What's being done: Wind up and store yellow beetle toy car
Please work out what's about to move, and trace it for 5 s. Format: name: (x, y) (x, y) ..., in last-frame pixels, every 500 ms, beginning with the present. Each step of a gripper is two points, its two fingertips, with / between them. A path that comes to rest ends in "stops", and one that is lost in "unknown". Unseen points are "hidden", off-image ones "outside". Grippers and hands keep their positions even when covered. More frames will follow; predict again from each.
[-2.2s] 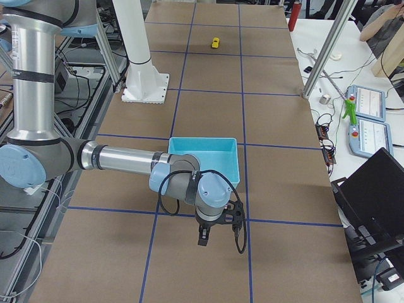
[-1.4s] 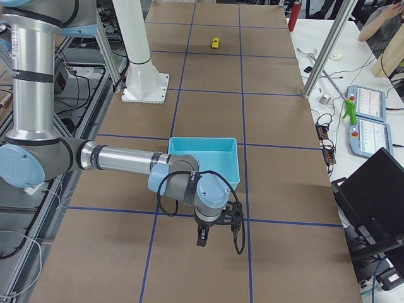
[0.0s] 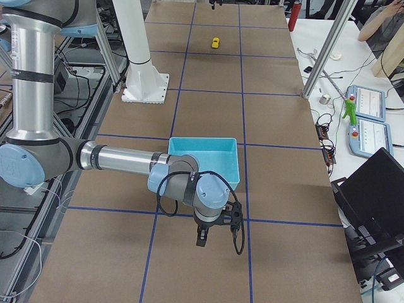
robot's left gripper: (218, 7)/(212, 10) (216, 19)/(207, 20) (214, 25)/(203, 26) (217, 27)/(206, 27) (221, 28)/(210, 29) (221, 31)/(210, 31) (220, 35)/(209, 34) (220, 38)/(209, 37) (221, 39)/(209, 38) (220, 41)/(209, 40) (218, 43)/(207, 41)

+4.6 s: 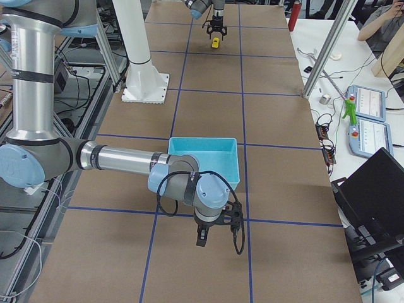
yellow beetle toy car: (215, 43) (215, 43) (214, 43) (214, 46) (215, 50) (215, 55) (215, 58) stops
robot's left gripper: (220, 41)/(209, 40) (218, 43)/(207, 42) (215, 44)/(208, 43) (217, 43)/(212, 42) (222, 45)/(216, 45) (220, 56)/(213, 55) (216, 61)/(210, 60) (215, 62)/(209, 61) (215, 62)/(209, 61) stops

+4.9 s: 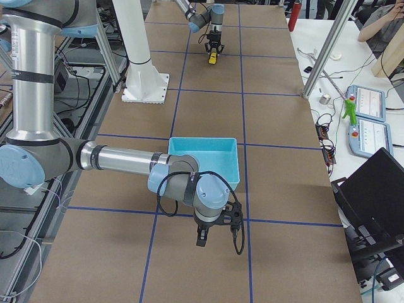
yellow beetle toy car: (213, 59) (213, 57) (213, 55) (213, 54) (213, 54) (210, 64) (203, 89) (194, 122) hidden hidden hidden
robot's left gripper: (214, 59)/(208, 59) (214, 57)/(208, 56) (214, 56)/(208, 55) (214, 55)/(208, 54) (214, 55)/(208, 54) (217, 53)/(206, 51) (219, 51)/(207, 50) (223, 44)/(212, 44) (227, 28)/(216, 29) (227, 14)/(218, 16) (226, 3)/(220, 7)
robot's right gripper: (205, 214)/(201, 239) (205, 214)/(201, 238) (205, 214)/(201, 238) (205, 214)/(201, 238) (205, 214)/(201, 238) (205, 214)/(201, 238) (205, 213)/(201, 238) (205, 213)/(201, 238) (205, 213)/(201, 238) (206, 211)/(203, 236) (216, 191)/(217, 215)

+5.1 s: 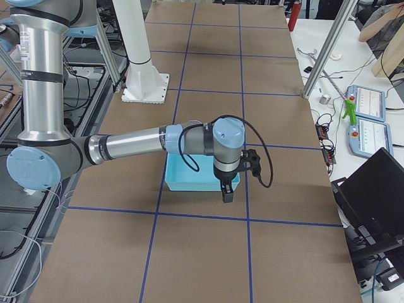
yellow beetle toy car: hidden (189, 138) (189, 138) (189, 138) (189, 138) (189, 138) (189, 138) (189, 138) (191, 137) (193, 135) (200, 132)
robot's right gripper: (221, 179)/(225, 200) (231, 152)/(242, 167) (222, 134)/(238, 144) (215, 110)/(232, 115) (194, 109)/(210, 113) (184, 123)/(200, 124) (178, 133)/(194, 133) (179, 137)/(195, 137) (185, 139)/(198, 139) (187, 137)/(199, 137) (189, 135)/(197, 135)

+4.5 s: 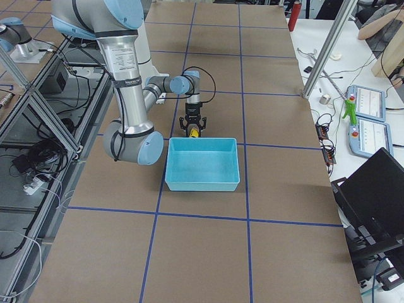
yellow beetle toy car: (193, 135) (199, 132) (205, 129) (211, 126) (209, 140) (206, 155) (204, 165) (204, 165) (204, 165) hidden hidden
robot's right gripper: (187, 137)/(199, 137) (189, 135)/(197, 136) (195, 132)/(203, 133) (208, 123)/(217, 125) (204, 137)/(213, 139) (202, 145)/(214, 148) (209, 142)/(226, 150) (227, 152)/(241, 166) (240, 178)/(241, 199) (231, 205)/(229, 228) (234, 208)/(232, 231)

